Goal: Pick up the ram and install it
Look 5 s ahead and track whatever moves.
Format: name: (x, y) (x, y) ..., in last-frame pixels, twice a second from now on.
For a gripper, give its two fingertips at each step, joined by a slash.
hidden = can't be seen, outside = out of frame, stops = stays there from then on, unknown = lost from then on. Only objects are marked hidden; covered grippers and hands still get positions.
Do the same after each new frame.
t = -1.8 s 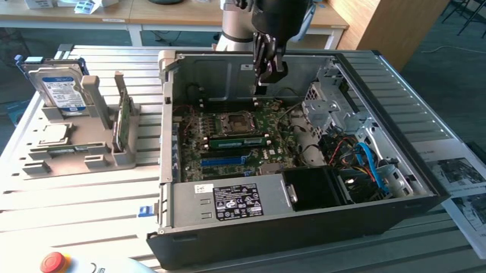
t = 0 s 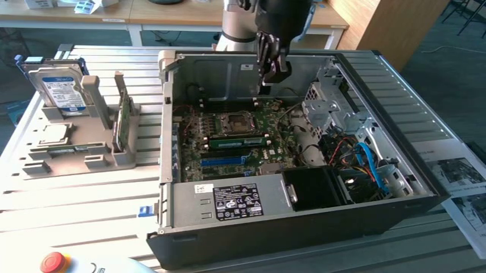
gripper: (262, 94)/(262, 94) (267, 93)/(267, 94) (269, 93)/(269, 94) (269, 94)/(269, 94) (267, 102)/(267, 102) (266, 105)/(266, 105) (265, 108)/(265, 108) (264, 111)/(264, 111) (264, 114)/(264, 114) (263, 116)/(263, 117) (263, 119)/(263, 119)

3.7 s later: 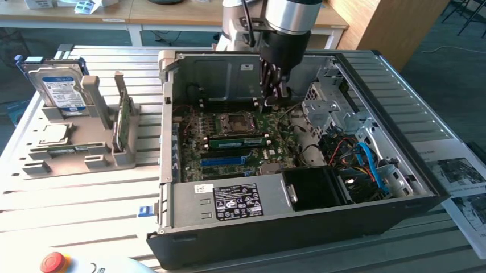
gripper: (264, 112)/(264, 112) (263, 115)/(263, 115) (263, 117)/(263, 117) (262, 120)/(262, 120) (262, 121)/(262, 121) (261, 123)/(261, 123) (261, 125)/(261, 125) (260, 127)/(260, 127) (260, 129)/(260, 129) stops

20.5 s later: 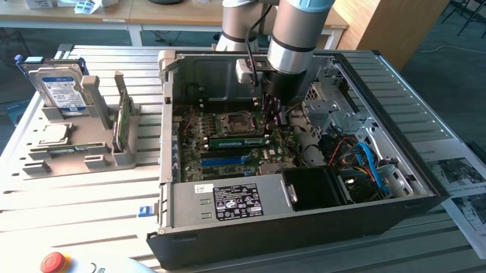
gripper: (266, 134)/(266, 134) (266, 134)/(266, 134) (265, 134)/(265, 134) (262, 133)/(262, 133) (259, 133)/(259, 133) (255, 133)/(255, 133) (251, 133)/(251, 133) (246, 133)/(246, 133) (242, 133)/(242, 133) (238, 133)/(238, 133) (234, 133)/(234, 133)

